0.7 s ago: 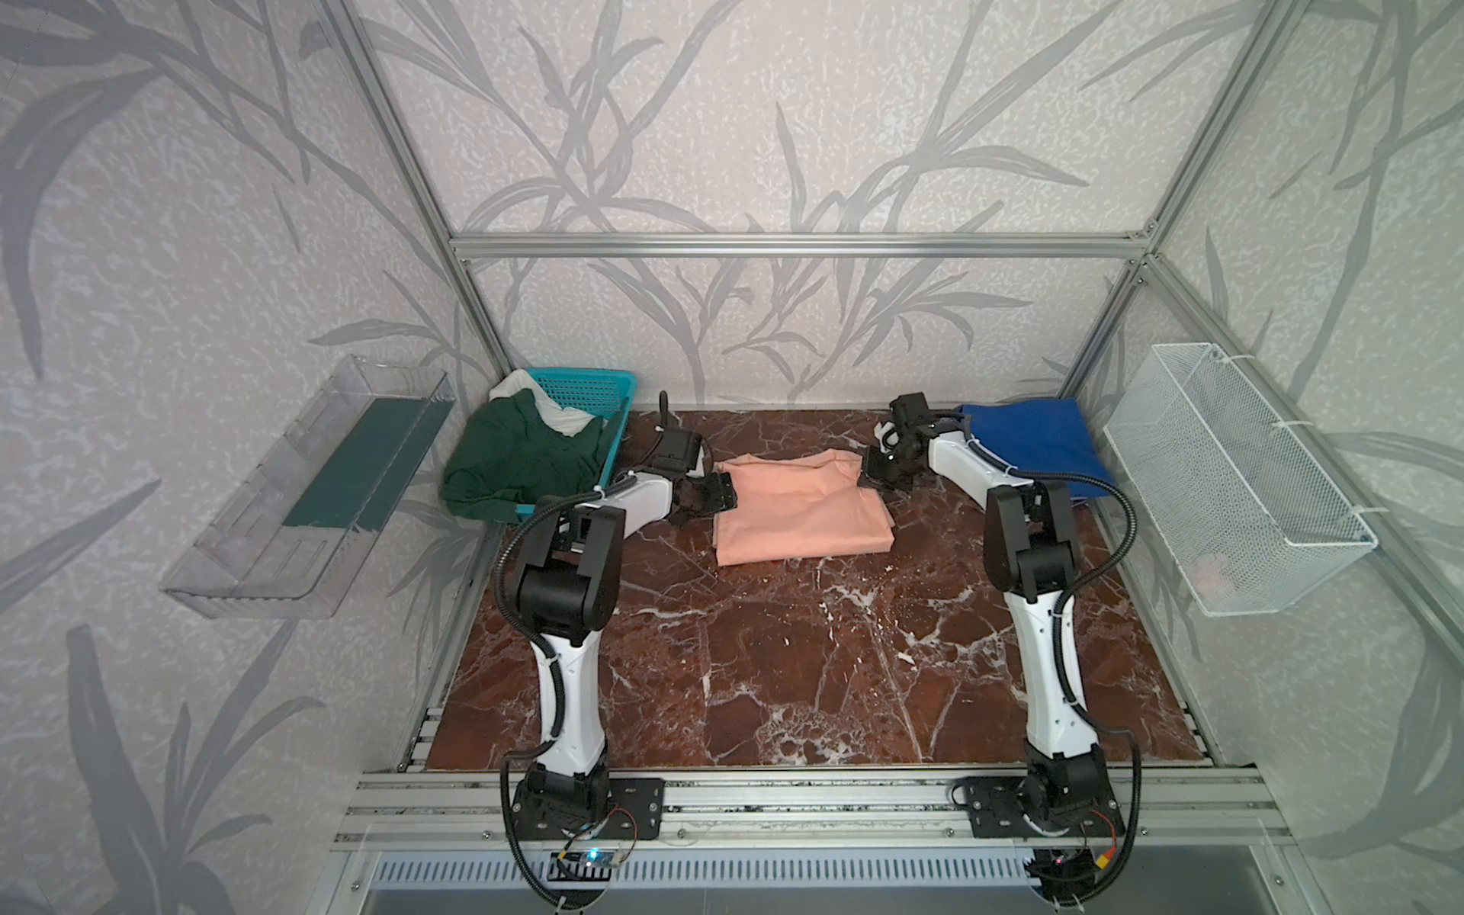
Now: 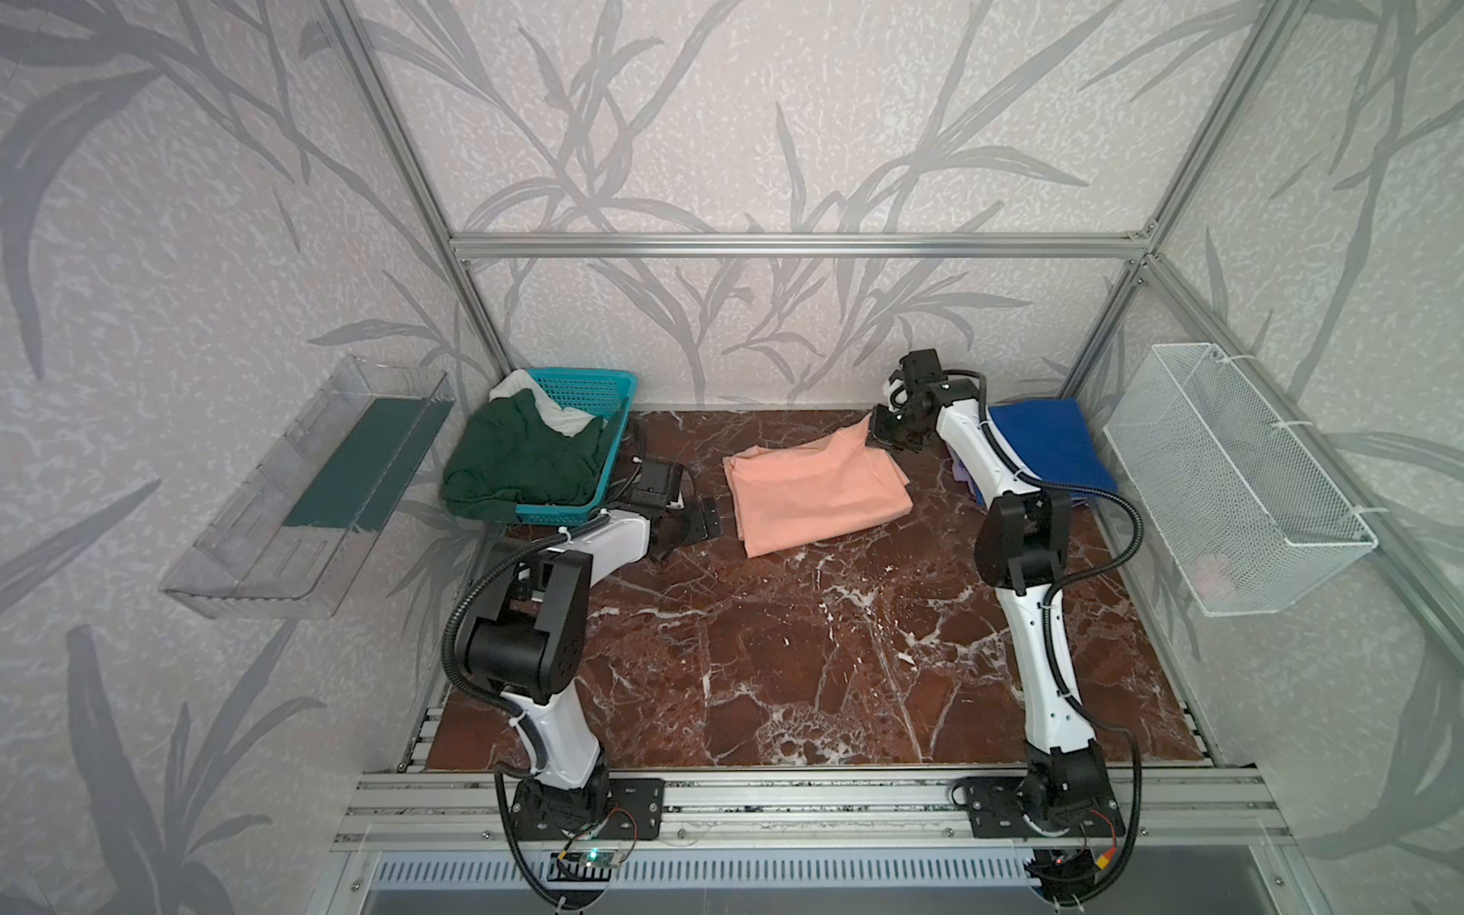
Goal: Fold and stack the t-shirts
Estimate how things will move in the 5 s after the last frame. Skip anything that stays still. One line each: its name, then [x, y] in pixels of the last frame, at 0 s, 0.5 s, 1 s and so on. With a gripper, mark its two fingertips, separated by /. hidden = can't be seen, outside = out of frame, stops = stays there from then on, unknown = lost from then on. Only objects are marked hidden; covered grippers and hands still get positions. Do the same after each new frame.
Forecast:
folded peach t-shirt: [814, 490] [879, 464] [943, 438] [1003, 422] [1022, 425] [1017, 435] stops
robot's left gripper: [672, 536]/[718, 521] [686, 536]/[728, 516] [689, 536]/[731, 516] [690, 537]/[732, 517] [692, 538]/[733, 518] [692, 539]/[734, 519] [695, 538]/[737, 518] [700, 534]/[742, 515] [680, 519]/[726, 504] [598, 522]/[654, 506] [564, 553]/[619, 539]
robot's right gripper: [867, 442]/[870, 442] [901, 423]/[904, 423] [974, 384]/[977, 385] [1057, 352]/[1060, 353] [1078, 369]/[1082, 370] [1075, 383]/[1079, 383] [1083, 401]/[1095, 397] [1043, 420]/[1093, 405] [974, 434]/[1028, 422] [949, 505]/[1003, 510] [995, 515]/[1056, 527]

